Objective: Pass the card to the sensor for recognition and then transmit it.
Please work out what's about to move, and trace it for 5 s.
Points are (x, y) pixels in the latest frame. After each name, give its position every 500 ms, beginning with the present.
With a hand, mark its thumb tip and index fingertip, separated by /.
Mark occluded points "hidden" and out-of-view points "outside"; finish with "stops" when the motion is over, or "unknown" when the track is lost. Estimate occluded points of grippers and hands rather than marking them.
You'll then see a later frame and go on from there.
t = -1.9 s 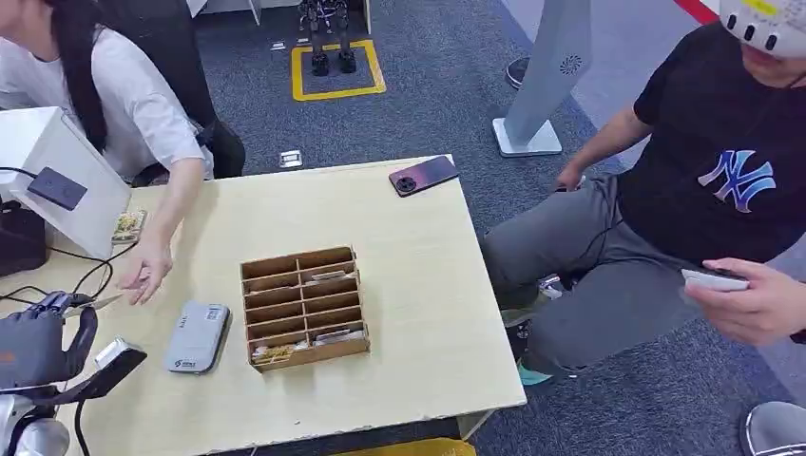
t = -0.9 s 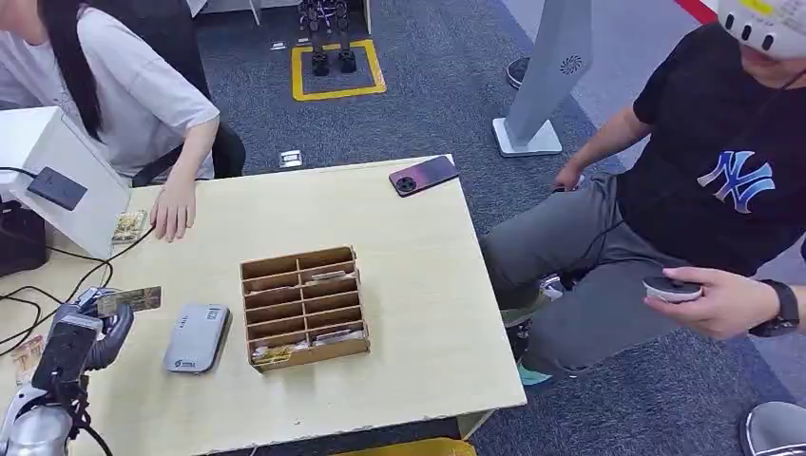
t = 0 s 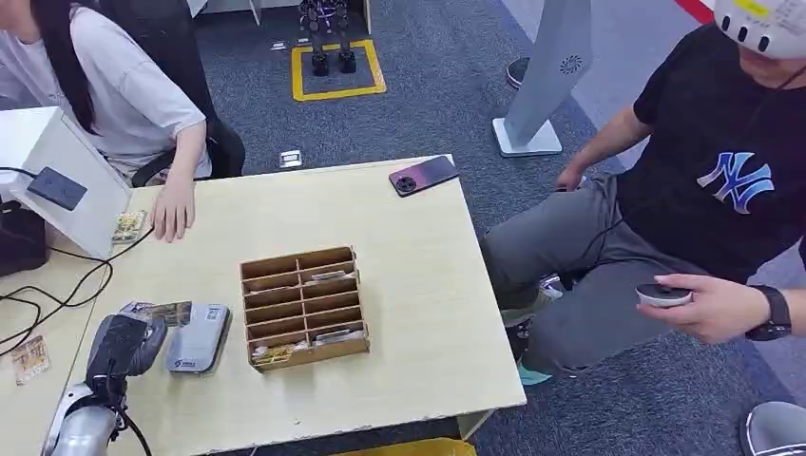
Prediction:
gold printed card: (164, 315) (166, 316) (166, 319) (166, 318) (168, 317) (170, 317) (121, 267) (78, 225) (123, 201) (136, 198) (145, 196)
white VR controller: (673, 300) (661, 318) (652, 331) (648, 333) (656, 317) (681, 281) (656, 246) (609, 224) (601, 224) (613, 230) (631, 243)
robot hand: (160, 321)/(147, 306) (162, 324)/(151, 309) (162, 325)/(151, 312) (163, 323)/(151, 311) (164, 322)/(151, 310) (167, 323)/(150, 313) (121, 275)/(104, 267) (81, 234)/(64, 228) (118, 210)/(110, 199) (128, 208)/(123, 195) (137, 205)/(130, 191)
woman's hand: (150, 222)/(157, 239) (151, 219)/(160, 231) (152, 217)/(161, 227) (155, 217)/(163, 227) (156, 218)/(165, 228) (154, 218)/(163, 228) (152, 217)/(161, 228) (136, 197)/(157, 219) (139, 188)/(142, 206) (138, 193)/(139, 206) (146, 190)/(145, 204)
operator's right hand (as seen in image): (655, 278)/(636, 307) (641, 297)/(628, 327) (632, 311)/(622, 341) (627, 314)/(618, 344) (640, 299)/(621, 325) (677, 260)/(642, 286) (657, 222)/(620, 241) (611, 202)/(579, 214) (604, 205)/(572, 215) (617, 213)/(582, 222) (636, 226)/(602, 236)

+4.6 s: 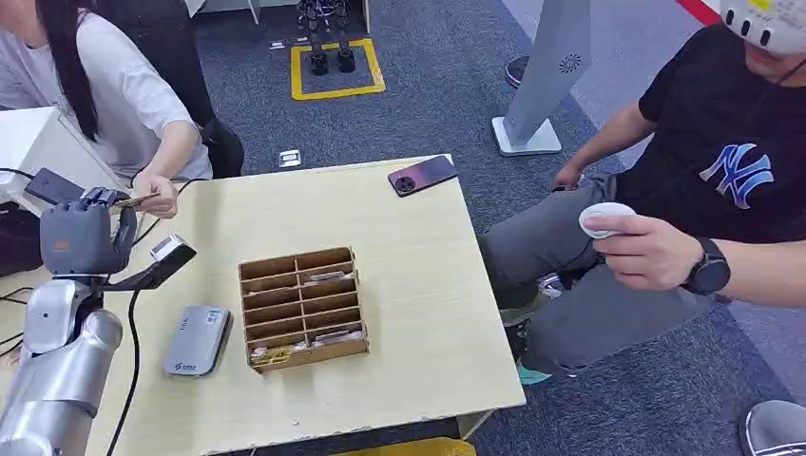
gold printed card: (136, 199) (147, 195) (144, 198) (142, 201) (131, 203) (118, 204) (111, 219) (120, 226) (124, 230) stops
white VR controller: (616, 231) (635, 246) (634, 250) (632, 254) (684, 239) (749, 220) (774, 219) (777, 234) (760, 243) (739, 249) (722, 254)
robot hand: (128, 209)/(123, 195) (139, 204)/(132, 190) (137, 207)/(131, 193) (135, 210)/(129, 196) (141, 221)/(118, 185) (149, 234)/(105, 170) (159, 253)/(99, 188) (187, 349)/(137, 282) (198, 395)/(146, 328) (216, 423)/(189, 361) (232, 440)/(229, 380)
woman's hand: (137, 194)/(139, 207) (149, 189)/(146, 203) (149, 191)/(145, 205) (150, 192)/(144, 207) (137, 195)/(135, 208) (120, 198)/(125, 208) (110, 205)/(120, 222) (119, 211)/(130, 228) stops
operator's right hand (as seen in image): (620, 214)/(584, 223) (640, 229)/(606, 239) (640, 232)/(605, 243) (640, 235)/(605, 247) (692, 220)/(655, 230) (758, 202)/(719, 206) (783, 203)/(744, 207) (786, 218)/(749, 224) (769, 228)/(733, 234) (748, 234)/(712, 241) (731, 239)/(694, 248)

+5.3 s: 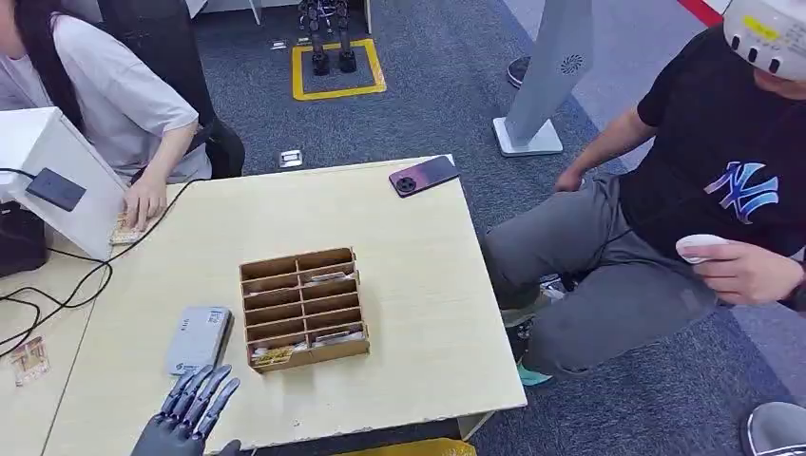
yellow printed card: (272, 357) (272, 357) (272, 357) (272, 357) (272, 357) (272, 357) (272, 357) (272, 357) (272, 357) (271, 359) (248, 338)
white VR controller: (710, 257) (701, 245) (700, 236) (697, 230) (691, 234) (684, 241) (681, 242) (682, 244) (683, 245) (683, 246) hidden
robot hand: (237, 443)/(237, 380) (249, 411)/(240, 346) (259, 399)/(246, 334) (271, 399)/(261, 334) (280, 398)/(274, 333) (285, 394)/(282, 330) (289, 390)/(285, 327) (290, 388)/(285, 324) (290, 388)/(285, 324) (282, 377)/(282, 342) (252, 344)/(257, 330)
woman's hand: (125, 207)/(130, 227) (127, 208)/(133, 221) (137, 204)/(142, 215) (143, 200)/(147, 211) (141, 200)/(146, 211) (138, 200)/(144, 212) (137, 200)/(144, 212) (137, 200)/(144, 212) (137, 202)/(146, 217) stops
operator's right hand (as seen in image): (720, 242)/(683, 252) (708, 231)/(671, 239) (707, 222)/(671, 228) (705, 216)/(669, 221) (698, 220)/(663, 225) (691, 226)/(656, 233) (689, 228)/(654, 235) (689, 230)/(654, 238) (690, 231)/(656, 240) (690, 232)/(656, 241) outside

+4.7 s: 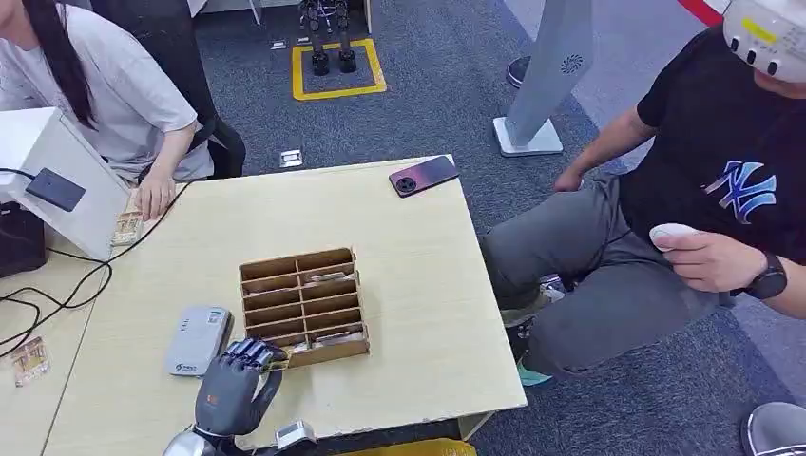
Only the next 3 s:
yellow printed card: (270, 360) (233, 323) (197, 284) (159, 237) (122, 191) (102, 166) (110, 175)
wooden card organizer: (305, 309) (296, 310) (290, 311) stops
white VR controller: (683, 246) hidden hidden hidden hidden (703, 264) (796, 351)
robot hand: (277, 369)/(281, 354) (236, 328)/(241, 314) (196, 285)/(201, 273) (161, 239)/(163, 224) (127, 192)/(124, 176) (109, 167)/(104, 151) (117, 175)/(111, 159)
woman's hand: (135, 203)/(145, 219) (136, 202)/(146, 218) (136, 199)/(144, 215) (128, 188)/(133, 202) (119, 176)/(121, 189) (117, 171)/(117, 184) (123, 175)/(122, 189)
operator's right hand (as seen in image): (690, 232)/(656, 242) outside outside outside outside (709, 241)/(685, 264) (781, 325)/(798, 362)

